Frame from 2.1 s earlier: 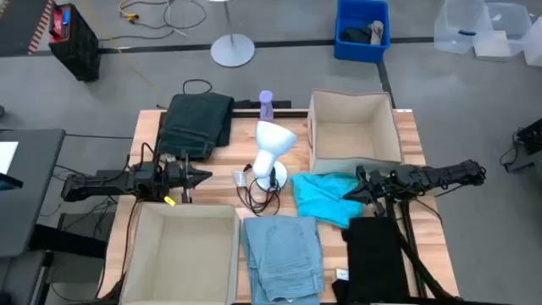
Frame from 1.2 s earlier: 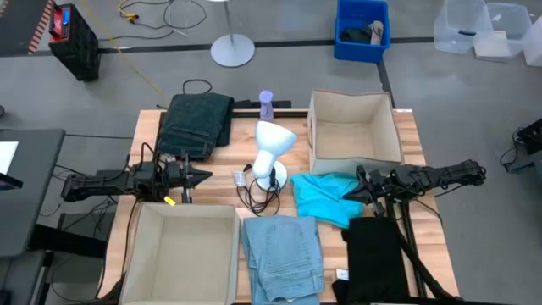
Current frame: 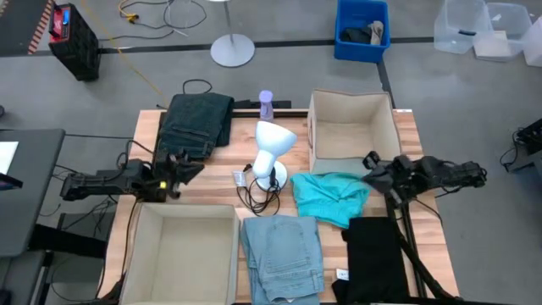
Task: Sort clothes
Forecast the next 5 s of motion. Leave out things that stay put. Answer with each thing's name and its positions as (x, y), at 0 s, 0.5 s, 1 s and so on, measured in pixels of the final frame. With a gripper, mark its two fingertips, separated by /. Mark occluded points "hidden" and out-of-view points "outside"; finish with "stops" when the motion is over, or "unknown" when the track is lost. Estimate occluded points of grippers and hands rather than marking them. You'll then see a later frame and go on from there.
robot's left gripper: (202, 163)/(202, 163) (186, 149)/(186, 149) (189, 146)/(189, 147) (190, 140)/(189, 140) (190, 139)/(189, 140) (190, 139)/(189, 141) (191, 140)/(190, 141) (193, 142)/(192, 143) stops
robot's right gripper: (366, 178)/(365, 177) (372, 154)/(372, 153) (354, 135)/(353, 133) (304, 199)/(303, 196) (329, 219)/(331, 211) (328, 210)/(334, 205) (319, 203)/(333, 200) (314, 200)/(328, 198) (316, 205)/(326, 204) (318, 208)/(318, 208) (319, 213)/(320, 213)

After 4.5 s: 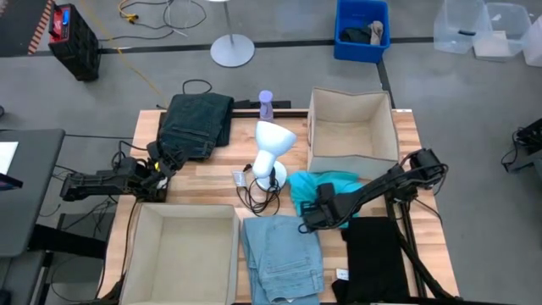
turquoise shirt: (324, 197) (325, 196) (325, 196) (299, 208) (317, 197) (336, 174) (346, 149) (353, 129) (357, 112) (355, 116) (352, 126)
robot's left gripper: (195, 144)/(195, 145) (196, 144)/(195, 145) (196, 144)/(195, 145) (196, 144)/(195, 145) (196, 144)/(195, 145) (196, 144)/(195, 145) (187, 141)/(186, 143) (186, 134)/(185, 136) (193, 139)/(192, 142) stops
robot's right gripper: (318, 208)/(318, 208) (319, 213)/(320, 213) (323, 209)/(324, 209) (315, 211)/(316, 210) (335, 201)/(335, 200) (355, 179)/(355, 178) (373, 150)/(373, 149) (378, 129)/(378, 128) (379, 115)/(379, 115) (381, 106)/(381, 106) (372, 107)/(372, 107)

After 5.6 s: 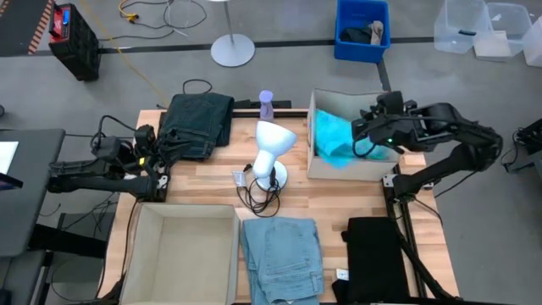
robot's left gripper: (193, 142)/(192, 145) (193, 143)/(191, 145) (201, 145)/(200, 148) (213, 148)/(213, 151) (213, 148)/(213, 150) (213, 148)/(212, 151) (213, 154)/(212, 156) stops
robot's right gripper: (359, 111)/(369, 107) (361, 119)/(372, 112) (339, 168)/(345, 158) (325, 214)/(329, 201) (312, 249)/(318, 237) (306, 263)/(318, 252) (300, 260)/(316, 254) (292, 262)/(307, 257) (286, 255)/(301, 249) (293, 249)/(300, 247) (299, 250)/(299, 250)

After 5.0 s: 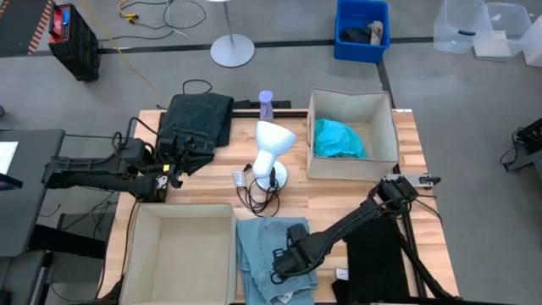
light blue jeans: (275, 260) (282, 258) (286, 257) (286, 257) (286, 257) (286, 257) (283, 258) (279, 259) (284, 254) (289, 249) (295, 236)
robot's right gripper: (299, 250)/(299, 250) (311, 251)/(311, 251) (295, 255)/(313, 251) (290, 255)/(311, 251) (299, 247)/(320, 245) (304, 246)/(324, 245) (292, 251)/(310, 248) (298, 248)/(299, 247) (296, 241)/(297, 241) (303, 238)/(304, 238) (303, 225)/(303, 225)

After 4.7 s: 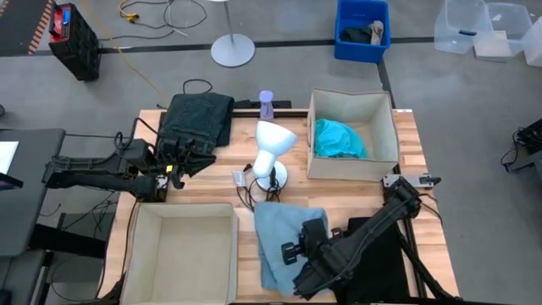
light blue jeans: (291, 247) (297, 228) (313, 213) (333, 171) (340, 130) (343, 101) (346, 108) (348, 117) stops
robot's left gripper: (215, 157)/(214, 160) (215, 157)/(214, 160) (215, 157)/(214, 160) (215, 154)/(214, 157) (215, 152)/(214, 154) (215, 150)/(214, 153) (214, 146)/(214, 148) (212, 139)/(212, 141) (211, 132)/(211, 133) (219, 128)/(220, 129) (217, 114)/(218, 116)
robot's right gripper: (301, 232)/(301, 232) (307, 215)/(308, 214) (332, 194)/(333, 193) (367, 152)/(368, 151) (362, 113)/(363, 113) (361, 76)/(362, 76) (361, 81)/(362, 81) (352, 94)/(353, 93) (351, 105)/(352, 104) (347, 109)/(355, 106) (358, 104)/(370, 102)

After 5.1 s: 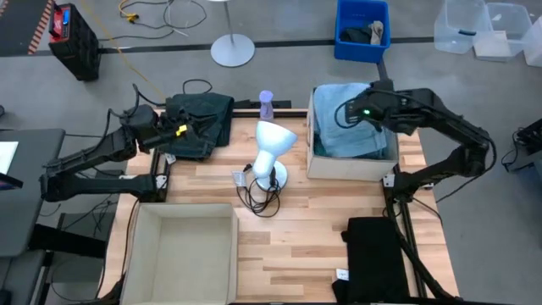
robot's left gripper: (217, 115)/(217, 117) (217, 114)/(218, 115) (226, 116)/(228, 116) (218, 104)/(221, 104) (211, 96)/(217, 97) (204, 96)/(218, 98) (200, 88)/(213, 91) (202, 104)/(214, 108) (201, 108)/(213, 112) (204, 99)/(216, 103) (205, 95)/(216, 99)
robot's right gripper: (359, 103)/(372, 101) (358, 99)/(365, 98) (337, 105)/(339, 104) (352, 102)/(358, 99) (363, 113)/(365, 111) (358, 124)/(360, 121) (346, 127)/(348, 124) (340, 130)/(342, 127) (340, 130)/(342, 127) (340, 129)/(342, 126) (339, 124)/(342, 122)

